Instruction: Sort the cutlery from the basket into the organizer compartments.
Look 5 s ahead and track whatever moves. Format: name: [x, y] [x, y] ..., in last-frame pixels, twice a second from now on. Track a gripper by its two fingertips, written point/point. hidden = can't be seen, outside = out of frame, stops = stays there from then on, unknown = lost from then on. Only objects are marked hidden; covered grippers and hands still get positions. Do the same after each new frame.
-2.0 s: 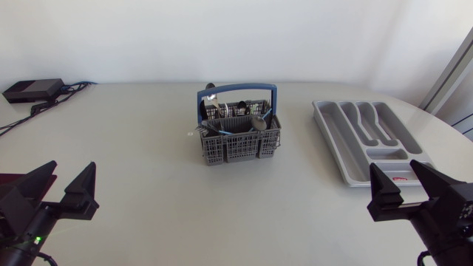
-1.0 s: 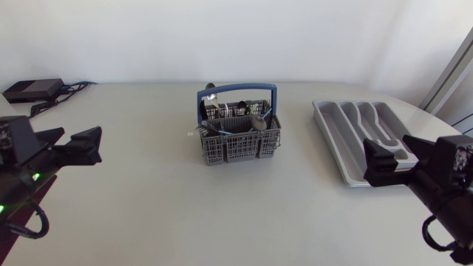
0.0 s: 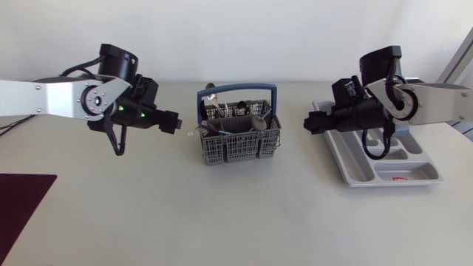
gray cutlery basket with blue handle: [239, 131] [239, 131] [239, 137] [238, 144] [238, 149] stops
silver table knife: [217, 133] [217, 133] [215, 141] [214, 149] [214, 155] [214, 155] [214, 155] [214, 155] [214, 155] [212, 154] [209, 152]
silver fork: [211, 137] [211, 137] [212, 145] [213, 153] [214, 160] [214, 160] [214, 160] [214, 160] [214, 160] [215, 159] [219, 157]
small blue-handled utensil: [225, 133] [225, 133] [225, 141] [225, 149] [225, 156] [225, 156] [225, 156] [225, 156] [225, 156] [226, 156] [230, 155]
robot's left gripper: [159, 124]/[179, 129] [189, 137]/[190, 137] [195, 138]/[195, 138] [193, 161]/[193, 161] [183, 152]/[185, 153] [168, 135]/[178, 147] [182, 133]/[193, 157] [198, 136]/[208, 162] [211, 131]/[218, 152] [211, 130]/[216, 142] [184, 128]/[189, 142]
robot's right gripper: [303, 127]/[321, 125] [287, 120]/[289, 120] [271, 132]/[271, 132] [267, 142]/[267, 141] [277, 145]/[277, 145] [289, 148]/[304, 140] [285, 169]/[307, 151] [280, 182]/[303, 159] [282, 195]/[305, 171] [283, 202]/[305, 176] [283, 201]/[305, 175]

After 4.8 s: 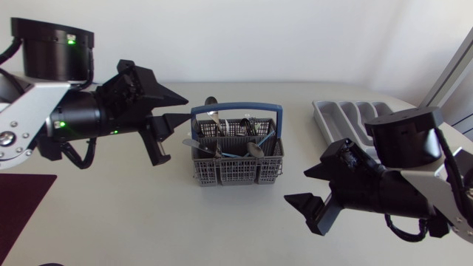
robot's left gripper: [190, 109]/[195, 123] [179, 153]/[182, 167] [179, 150]/[185, 167] [171, 153]/[178, 169] [158, 152]/[167, 167] [158, 156]/[167, 170] [160, 158]/[169, 172] [162, 158]/[171, 173] [167, 161]/[176, 176] [170, 161]/[179, 178] [172, 161]/[183, 181]
robot's right gripper: [284, 200]/[305, 175] [282, 202]/[303, 176] [280, 204]/[302, 177] [252, 206]/[273, 171] [208, 194]/[225, 162] [195, 179]/[206, 158] [198, 163]/[208, 147] [204, 153]/[207, 148] [206, 149]/[206, 149] [188, 117]/[188, 117] [250, 54]/[250, 54]

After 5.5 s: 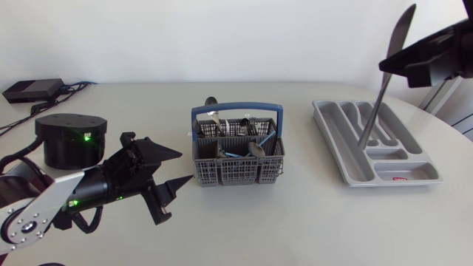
silver table knife: [387, 76] [428, 97] [439, 106] [434, 106] [425, 109] [410, 117] [395, 127] [389, 131] hidden hidden hidden
robot's left gripper: [182, 160]/[193, 183] [187, 157]/[198, 182] [187, 157]/[198, 182] [188, 158]/[198, 184] [189, 161]/[199, 188] [189, 161]/[199, 188] [187, 159]/[198, 187] [184, 153]/[196, 186] [194, 144]/[200, 181] [211, 152]/[211, 184] [222, 146]/[220, 170]
robot's right gripper: [377, 69]/[377, 69] [423, 86]/[423, 86] [437, 99]/[437, 99] [430, 107]/[430, 107] [421, 106]/[421, 106] [405, 113]/[405, 113] [391, 119]/[395, 119] [391, 109]/[409, 106] [354, 122]/[377, 109] [311, 162]/[331, 139] [293, 180]/[313, 153]

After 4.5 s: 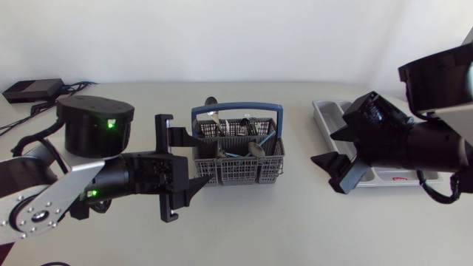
silver fork: [220, 157] [220, 157] [220, 157] [221, 157] [214, 150] [205, 140] [194, 127] [172, 99] [190, 98] [208, 98] [216, 103]
small blue-handled utensil: [232, 154] [232, 154] [232, 154] [234, 154] [230, 155] [224, 157] [220, 158] stops
robot's left gripper: [211, 152]/[211, 184] [222, 146]/[220, 170] [226, 150]/[224, 164] [226, 157]/[226, 160] [218, 145]/[218, 146] [196, 125]/[196, 125] [189, 113]/[189, 113] [158, 80]/[158, 80] [169, 74]/[169, 74] [188, 77]/[188, 77] [195, 83]/[195, 83]
robot's right gripper: [311, 162]/[331, 139] [293, 180]/[313, 153] [284, 196]/[302, 167] [283, 197]/[302, 168] [282, 198]/[301, 168] [279, 202]/[298, 172] [277, 204]/[295, 173] [268, 182]/[289, 150] [255, 149]/[281, 115] [231, 139]/[254, 112] [211, 119]/[228, 100]

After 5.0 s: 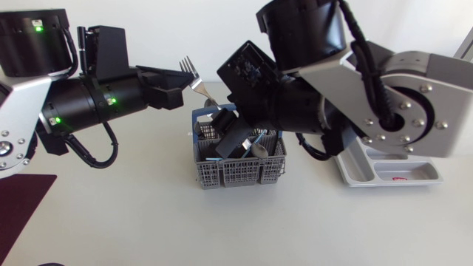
silver fork: [216, 103] [217, 104] [218, 105] [233, 118] [307, 106] [380, 94] [388, 102] [383, 109] [377, 118] [371, 126] [369, 129]
robot's left gripper: [195, 83]/[195, 83] [197, 84]/[197, 84] [199, 85]/[199, 85] [189, 30]/[208, 29] [148, 20]/[171, 25] [164, 94]/[183, 109] [178, 131]/[193, 151] [182, 137]/[196, 159] [184, 142]/[197, 165] [182, 142]/[195, 166] [188, 149]/[202, 173]
robot's right gripper: [211, 119]/[228, 100] [210, 111]/[216, 104] [214, 108]/[214, 108] [223, 125]/[224, 124] [310, 92]/[311, 92] [372, 96]/[373, 96] [384, 98]/[385, 98] [377, 108]/[378, 108] [373, 123]/[374, 123] [369, 127]/[377, 126] [364, 111]/[382, 107]

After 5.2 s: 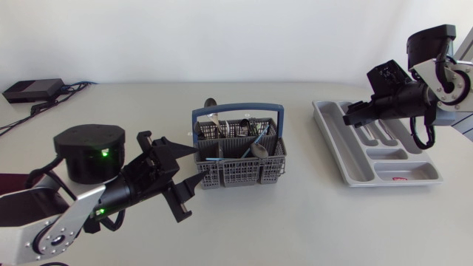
small blue-handled utensil: [221, 160] [221, 160] [221, 160] [221, 158] [222, 150] [223, 142] [229, 132] [241, 120] [267, 135] [296, 162] [299, 163]
robot's left gripper: [198, 154]/[209, 176] [203, 158]/[211, 174] [209, 156]/[215, 169] [210, 156]/[214, 165] [214, 161]/[215, 162] [214, 136]/[214, 137] [206, 134]/[206, 134] [202, 87]/[202, 87] [260, 140]/[260, 140] [284, 157]/[284, 157] [289, 157]/[289, 157]
robot's right gripper: [348, 117]/[366, 110] [321, 132]/[340, 122] [320, 138]/[338, 128] [319, 138]/[338, 128] [319, 142]/[337, 131] [312, 154]/[329, 142] [309, 158]/[328, 141] [309, 167]/[330, 141] [303, 189]/[321, 158] [294, 183]/[309, 157] [294, 174]/[296, 169]

